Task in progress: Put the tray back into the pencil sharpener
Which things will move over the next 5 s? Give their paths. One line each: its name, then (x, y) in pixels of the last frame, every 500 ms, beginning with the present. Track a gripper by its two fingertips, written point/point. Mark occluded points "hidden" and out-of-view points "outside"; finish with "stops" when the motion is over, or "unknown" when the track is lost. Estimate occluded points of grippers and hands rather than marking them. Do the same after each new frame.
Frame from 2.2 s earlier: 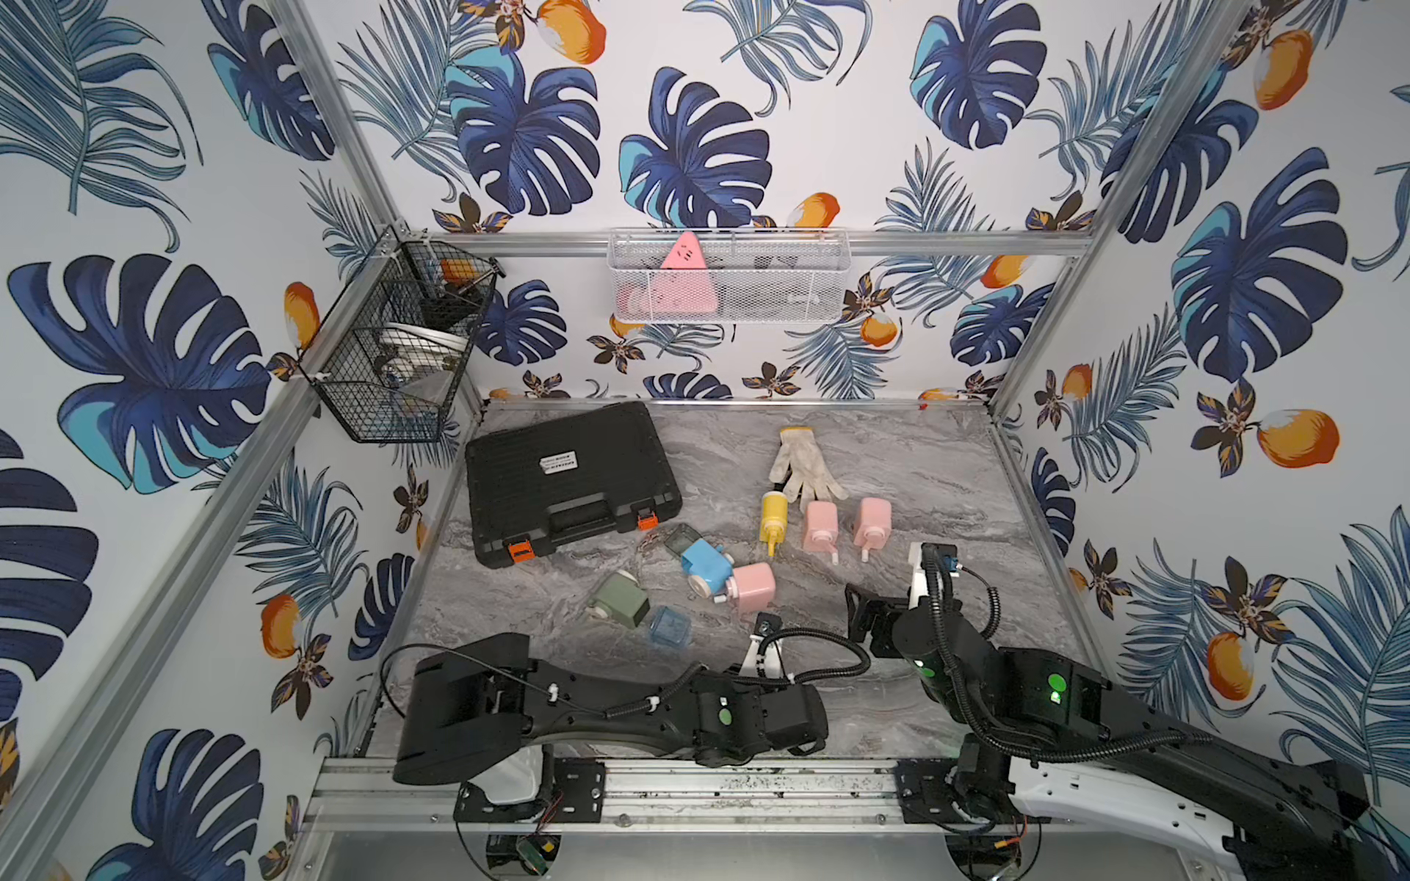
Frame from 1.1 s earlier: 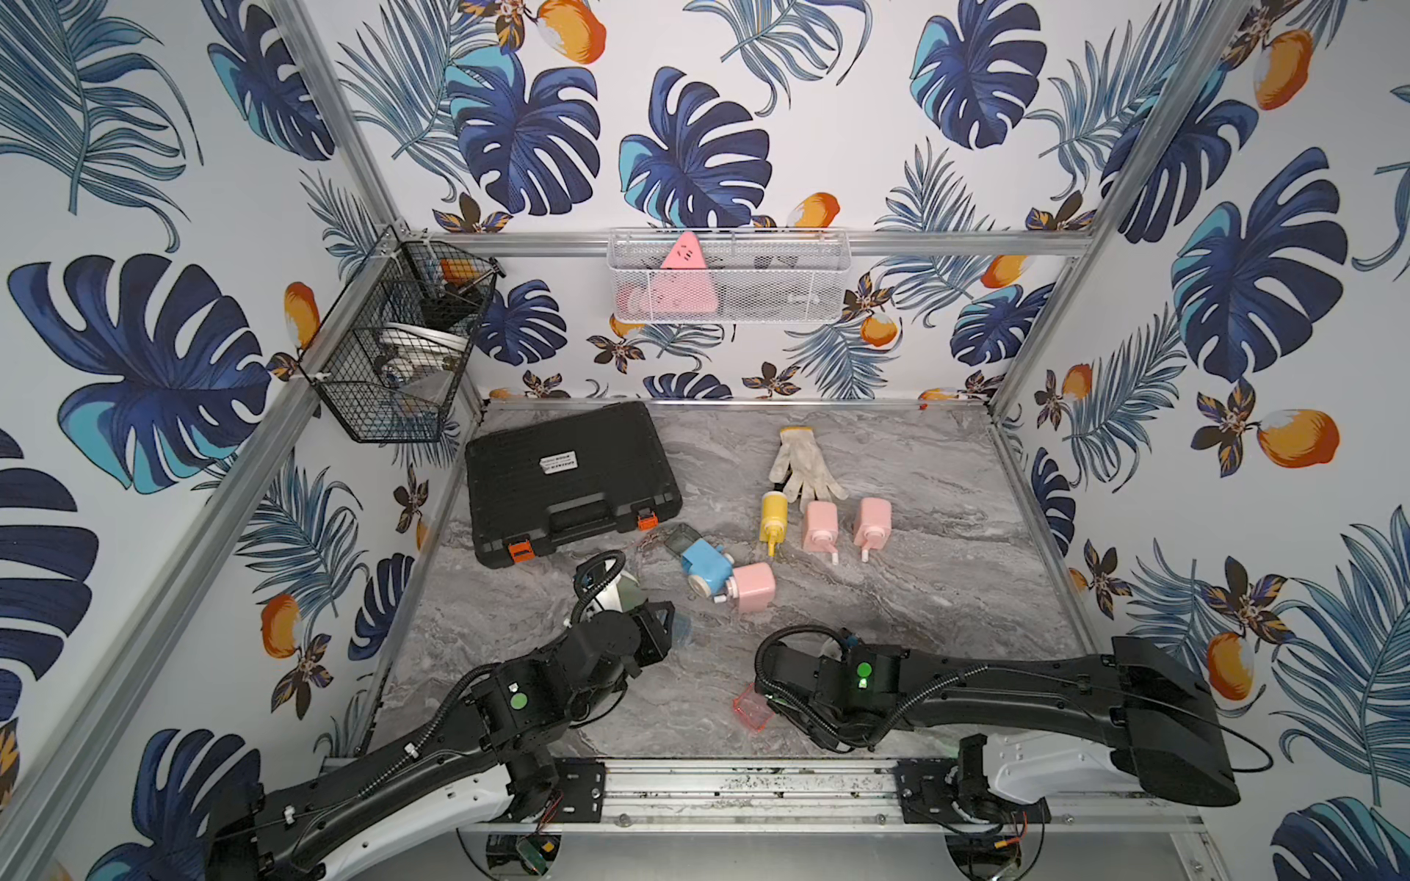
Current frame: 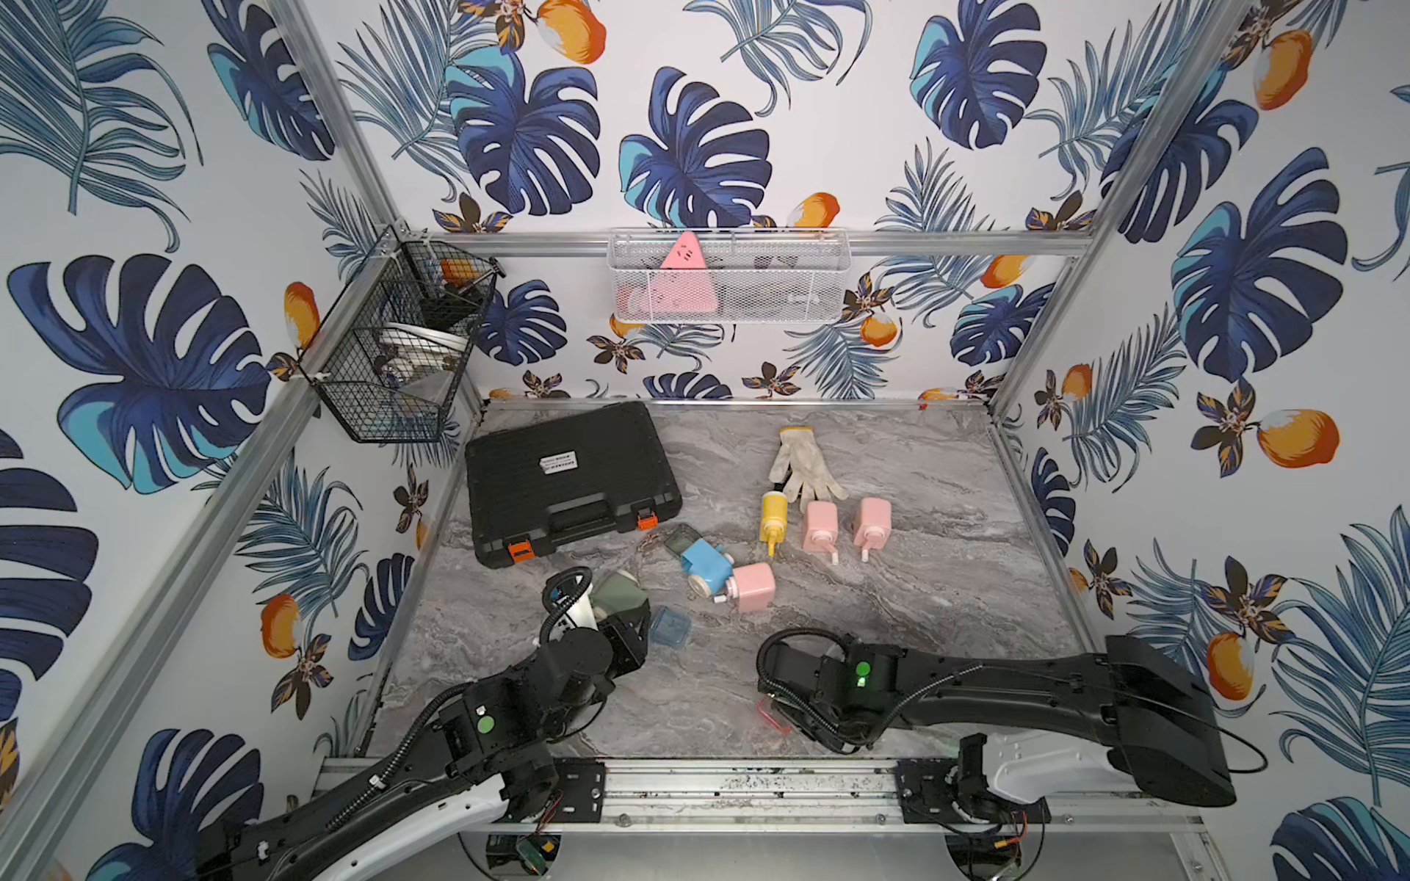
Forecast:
translucent pink tray: (775, 716) (813, 603) (819, 645) (813, 689) stops
pink pencil sharpener: (751, 586) (751, 586) (751, 586) (751, 586) (751, 586) (751, 586) (751, 586) (751, 586) (751, 591) (752, 607) (759, 655)
robot's left gripper: (634, 616)/(649, 610) (643, 598)/(657, 592) (624, 565)/(638, 556) (612, 549)/(630, 542) (607, 543)/(642, 534) (693, 530)/(726, 549) (752, 549)/(768, 599) (763, 555)/(771, 600) (755, 574)/(761, 607) (757, 591)/(760, 623) (763, 648)/(759, 683)
robot's right gripper: (792, 713)/(793, 714) (832, 593)/(833, 593) (824, 643)/(825, 642) (812, 671)/(812, 670) (802, 668)/(807, 642) (820, 578)/(850, 573) (865, 581)/(896, 585) (875, 592)/(906, 599) (878, 599)/(908, 606) (887, 603)/(919, 614) (853, 653)/(877, 669)

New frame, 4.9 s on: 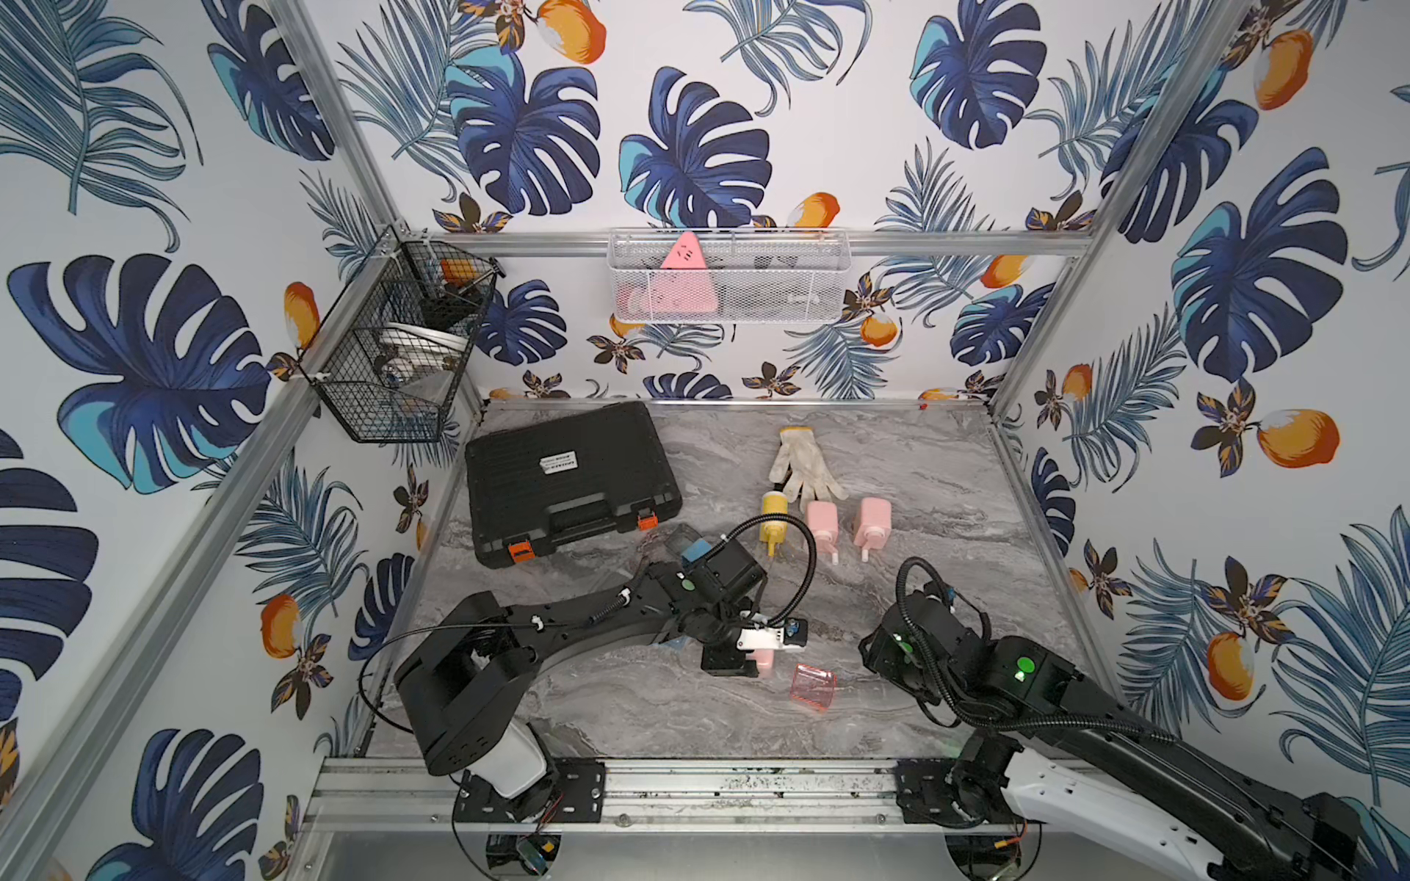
pink pencil sharpener: (756, 650) (771, 676) (778, 676) stops
robot's left gripper: (758, 639)/(755, 674) (778, 658)/(772, 693) (787, 657)/(781, 692) stops
robot's right gripper: (861, 644)/(887, 660) (833, 672)/(851, 687) (822, 682)/(834, 692) (819, 686)/(825, 692) (815, 685)/(822, 693) (819, 681)/(825, 687) (816, 686)/(820, 689) (816, 685)/(819, 686) (830, 664)/(841, 671) (811, 685)/(814, 687) (802, 685)/(804, 688)

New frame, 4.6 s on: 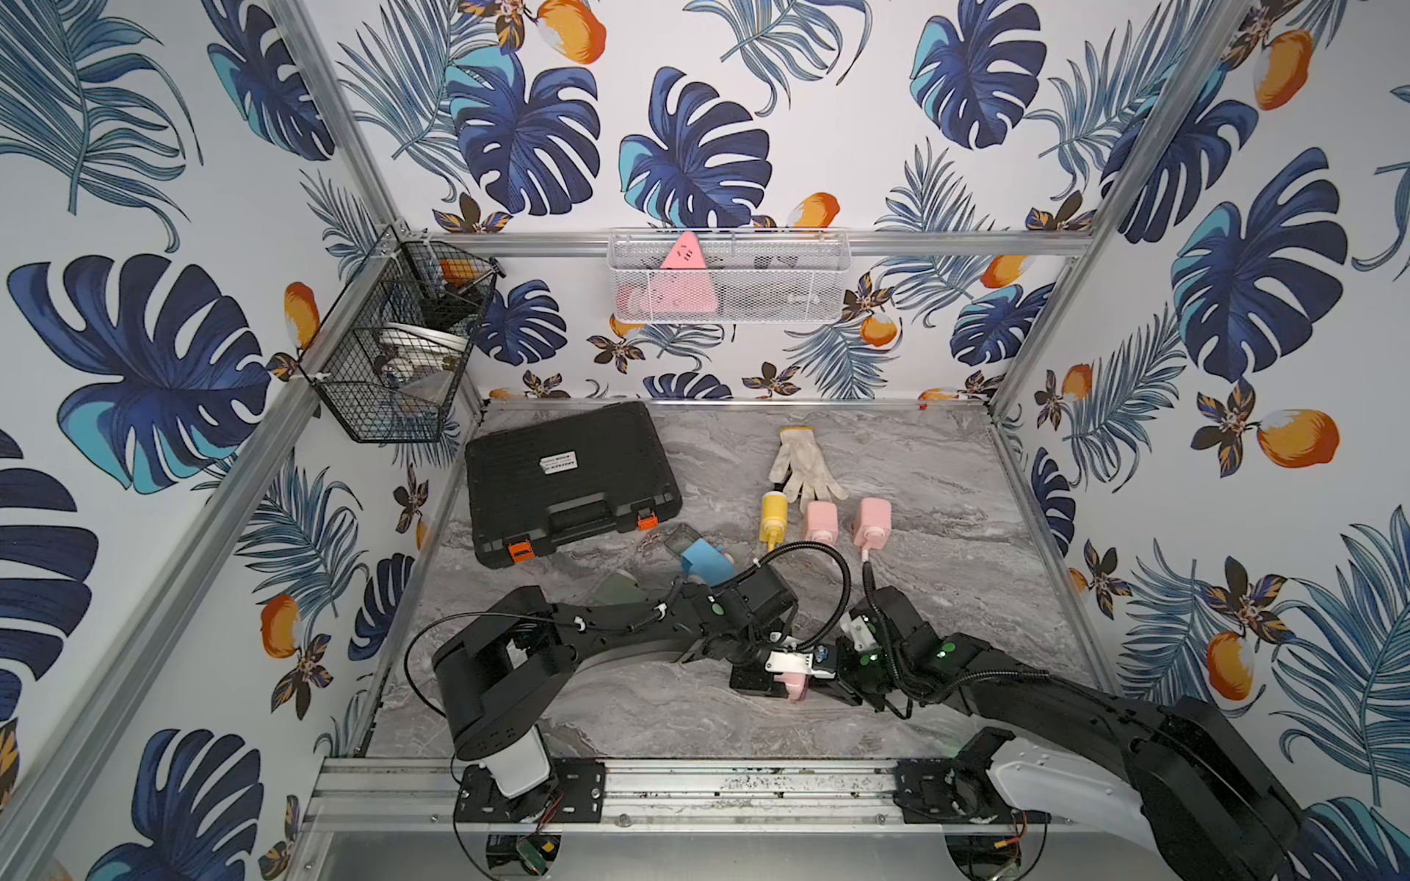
pink pencil sharpener: (786, 678) (785, 675) (765, 629) (730, 543) (726, 518) stops
robot's left gripper: (790, 660)/(784, 696) (790, 660)/(785, 696) (782, 626)/(790, 661) (728, 513)/(757, 527) (711, 493)/(741, 500) (722, 495)/(751, 500) (723, 501)/(751, 506) (721, 501)/(753, 506) (718, 475)/(756, 480) (667, 499)/(705, 499) (623, 566)/(662, 563)
robot's right gripper: (808, 684)/(811, 686) (802, 685)/(805, 688) (864, 630)/(874, 638) (879, 622)/(891, 629) (882, 620)/(895, 628) (885, 624)/(899, 631) (889, 624)/(902, 631) (889, 623)/(904, 631) (885, 622)/(903, 632) (818, 611)/(841, 611) (752, 626)/(779, 617)

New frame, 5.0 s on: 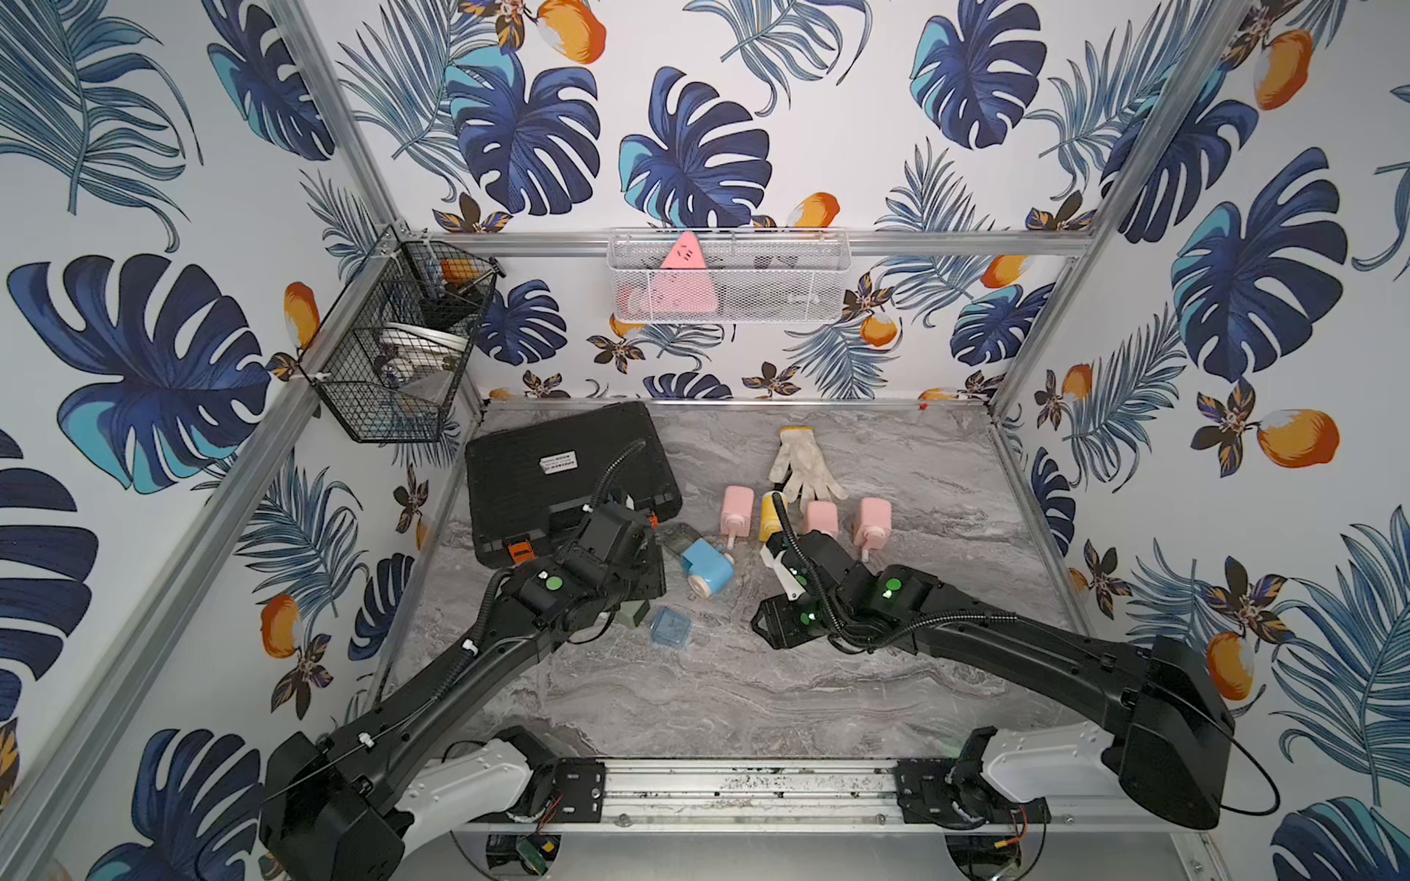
translucent blue tray: (667, 628) hidden hidden hidden hidden hidden hidden (716, 614) (728, 609) stops
robot's left gripper: (623, 566)/(662, 563) (652, 621)/(697, 624) (659, 614)/(709, 626) (650, 612)/(698, 627) (657, 617)/(693, 629) (665, 625)/(696, 638) (682, 620)/(715, 629) (712, 610)/(740, 606) (731, 601)/(752, 591) stops
robot's right gripper: (752, 626)/(779, 617) (762, 626)/(789, 619) (787, 631)/(814, 626) (793, 635)/(821, 629) (795, 635)/(822, 629) (796, 634)/(824, 629) (806, 631)/(833, 628) (799, 611)/(821, 600) (763, 610)/(780, 585) (742, 606)/(751, 586) (739, 596)/(743, 588)

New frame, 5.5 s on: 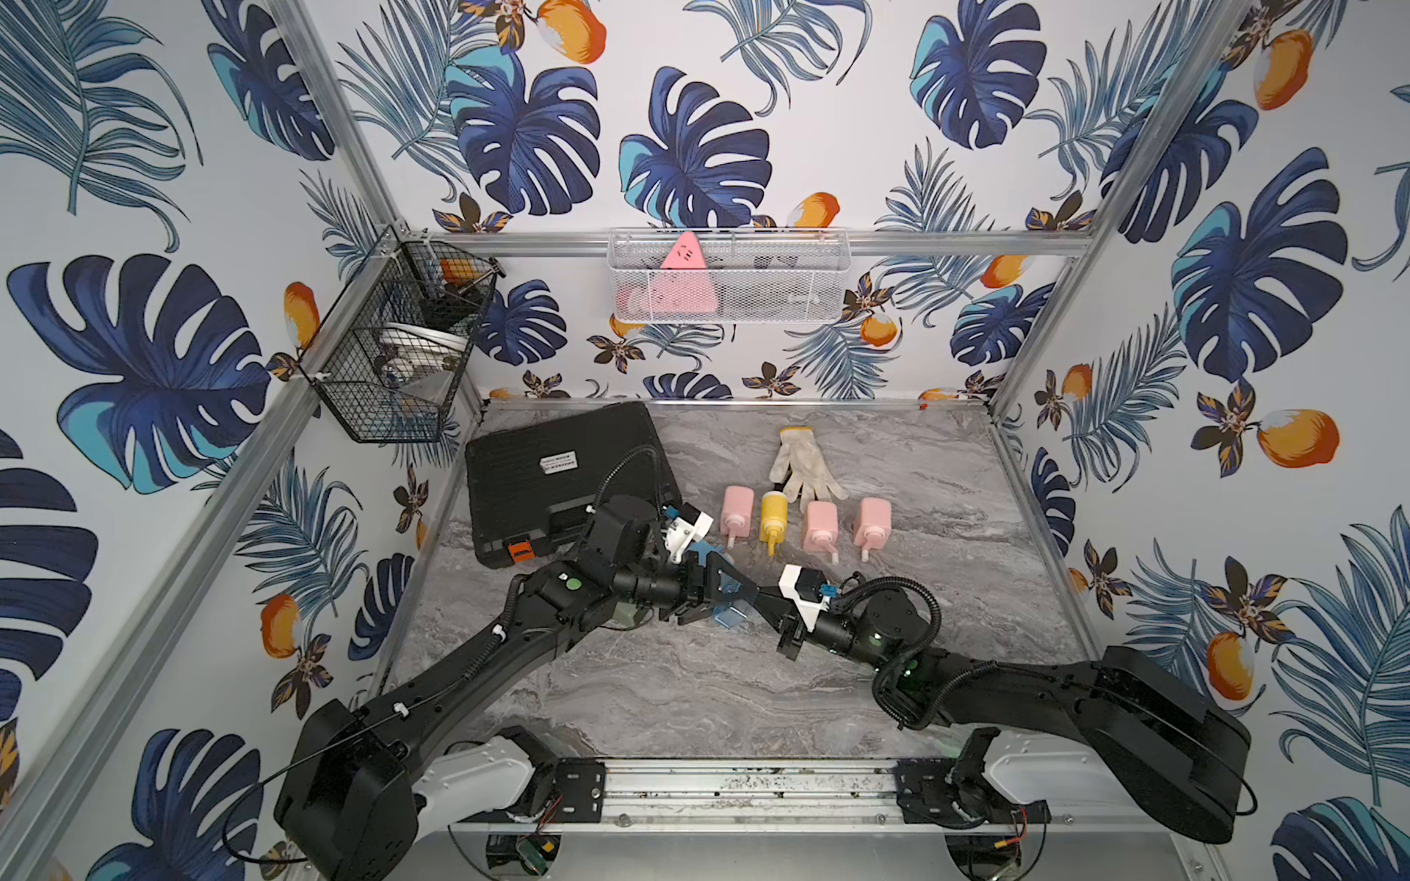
translucent blue tray: (727, 608) (746, 598) (764, 612) (775, 638) (761, 657) stops
robot's left gripper: (734, 603)/(756, 590) (700, 567)/(741, 554) (627, 560)/(682, 550) (592, 567)/(650, 556) (581, 574)/(640, 563) (578, 574)/(638, 563) (603, 582)/(658, 574) (651, 595)/(691, 583) (676, 573)/(704, 559) (676, 559)/(724, 537) (673, 551)/(724, 539)
robot's right gripper: (739, 591)/(740, 590) (756, 599)/(757, 598) (792, 618)/(793, 617) (791, 634)/(793, 634) (770, 651)/(771, 650) (765, 663)/(772, 649) (762, 597)/(789, 574) (768, 584)/(805, 568) (779, 586)/(816, 572) (795, 594)/(832, 582) (807, 602)/(844, 591)

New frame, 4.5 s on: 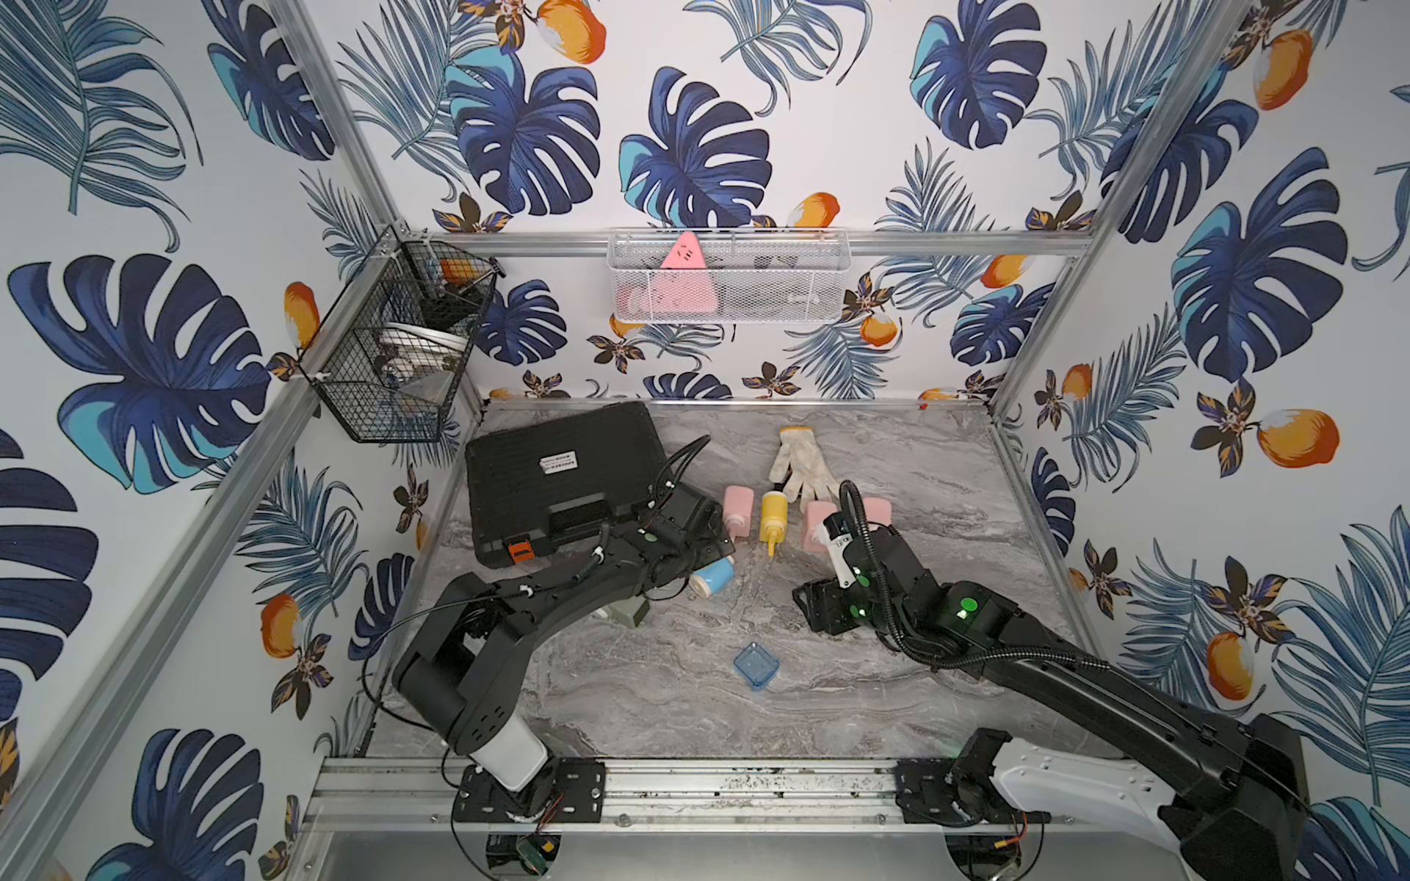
blue pencil sharpener: (709, 570) (709, 573) (709, 575) (707, 577) (713, 581) (738, 581) (749, 575) (752, 576) (749, 581) (746, 586) (717, 628)
robot's left gripper: (676, 559)/(724, 537) (673, 551)/(724, 539) (681, 560)/(722, 552) (684, 562)/(712, 554) (690, 560)/(715, 549) (714, 572)/(733, 551) (732, 572)/(746, 547) (731, 572)/(742, 546) (716, 581)/(737, 528) (601, 568)/(639, 526) (551, 577)/(595, 539)
robot's right gripper: (795, 594)/(832, 582) (807, 602)/(844, 591) (810, 610)/(847, 599) (808, 615)/(844, 603) (809, 610)/(845, 602) (789, 605)/(827, 600) (748, 587)/(783, 581) (733, 568)/(756, 566) (734, 563)/(756, 563) (741, 570)/(766, 554) (708, 649)/(722, 613)

